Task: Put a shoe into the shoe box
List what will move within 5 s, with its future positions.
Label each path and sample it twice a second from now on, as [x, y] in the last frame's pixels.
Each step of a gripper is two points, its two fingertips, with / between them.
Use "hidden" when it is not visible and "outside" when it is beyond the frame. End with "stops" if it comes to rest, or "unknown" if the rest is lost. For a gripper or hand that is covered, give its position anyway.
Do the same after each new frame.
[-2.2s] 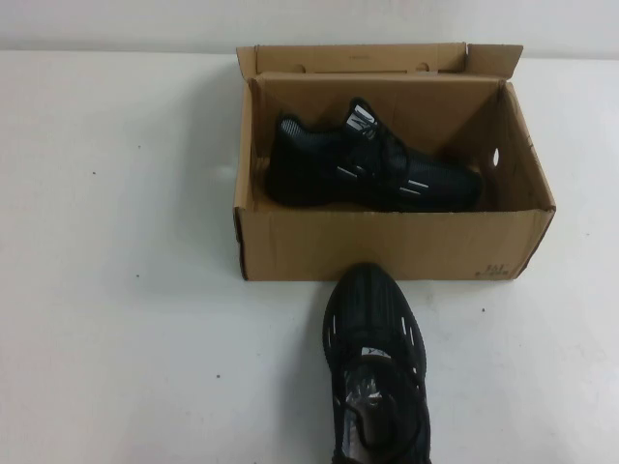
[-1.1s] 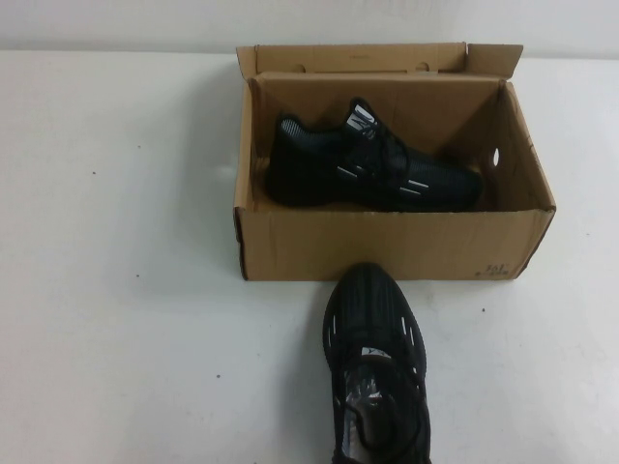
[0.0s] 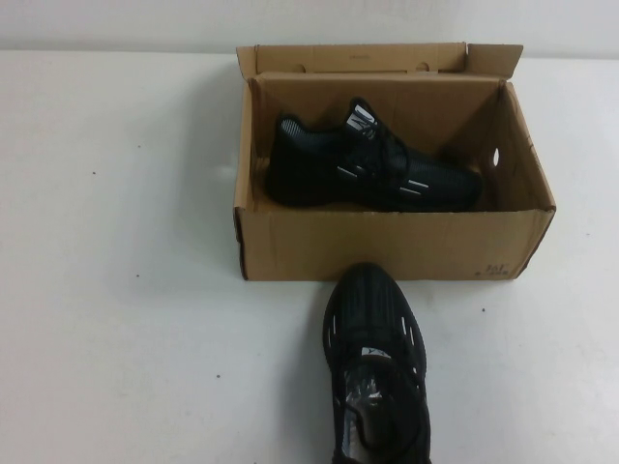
black sneaker with white stripes: [375, 368] [375, 368] [375, 368] [375, 368] [375, 368] [375, 368] [375, 368] [375, 368] [375, 364] [378, 348] [390, 310]
robot's left gripper: outside outside outside outside outside outside outside outside outside outside [135, 366]/[135, 366]
robot's right gripper: outside outside outside outside [435, 323]/[435, 323] [348, 387]/[348, 387] [318, 417]/[356, 406] [325, 444]/[342, 439] [354, 426]/[356, 425] [450, 371]/[451, 369] [470, 339]/[470, 337]

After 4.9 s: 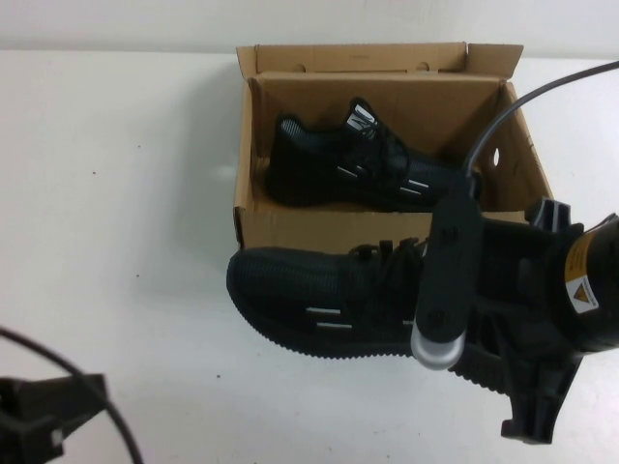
black sneaker with white stripes: [389, 311] [390, 312] [388, 310] [391, 309] [395, 312] [400, 314] [407, 300] [417, 276] [426, 253] [427, 243] [429, 261]
robot's left gripper: [101, 384]/[101, 384] [191, 291]/[192, 291] [221, 306]/[238, 264] [302, 294]/[314, 281] [307, 296]/[314, 290] [303, 296]/[310, 291] [299, 284]/[307, 279] [316, 236]/[323, 231] [320, 231]/[327, 226] [316, 225]/[323, 220] [308, 234]/[341, 213]
robot's right gripper: [470, 339]/[471, 338] [469, 339]/[469, 338] [470, 338]/[470, 337] [470, 338]/[470, 336] [449, 374]/[457, 326] [487, 374]/[518, 290] [478, 232]/[557, 265] [430, 181]/[495, 242] [366, 184]/[427, 237] [379, 210]/[381, 211] [387, 231]/[389, 232]

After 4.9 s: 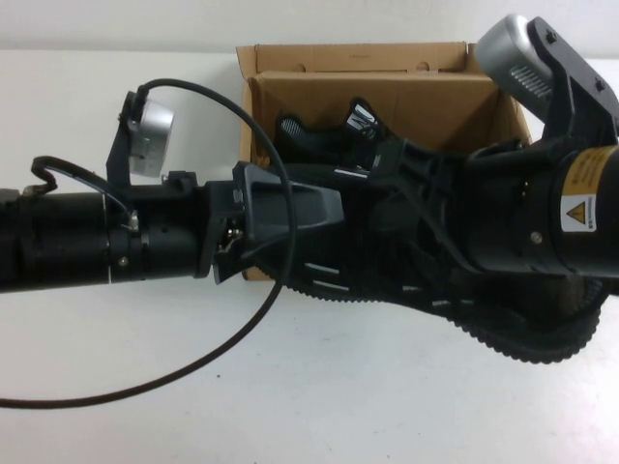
black sneaker with white stripes: [423, 254] [460, 281] [506, 263] [508, 178] [458, 176] [409, 174] [378, 177] [374, 188] [372, 197] stops
robot's left gripper: [309, 233]/[341, 210] [292, 245]/[332, 237] [250, 246]/[286, 243] [173, 202]/[173, 202] [50, 179]/[50, 179] outside outside outside outside outside outside
robot's right gripper: [380, 220]/[382, 221] [413, 251]/[415, 252] [484, 243]/[486, 243] [474, 154]/[475, 155] [419, 93]/[421, 93] [373, 115]/[374, 116] [355, 158]/[356, 158] [355, 186]/[356, 187] [354, 196]/[360, 200] [367, 183]/[399, 191] [419, 126]/[420, 126]

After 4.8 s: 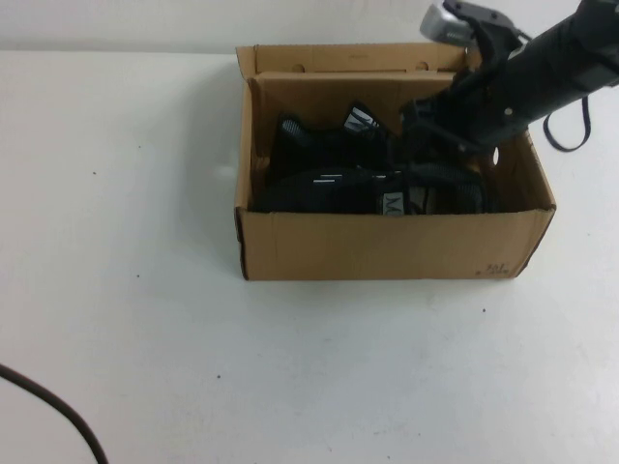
robot's left gripper: outside [22, 354]/[22, 354] outside outside outside outside outside outside outside outside outside
robot's right gripper: [397, 156]/[412, 157] [459, 112]/[460, 112] outside outside outside outside outside outside outside stops

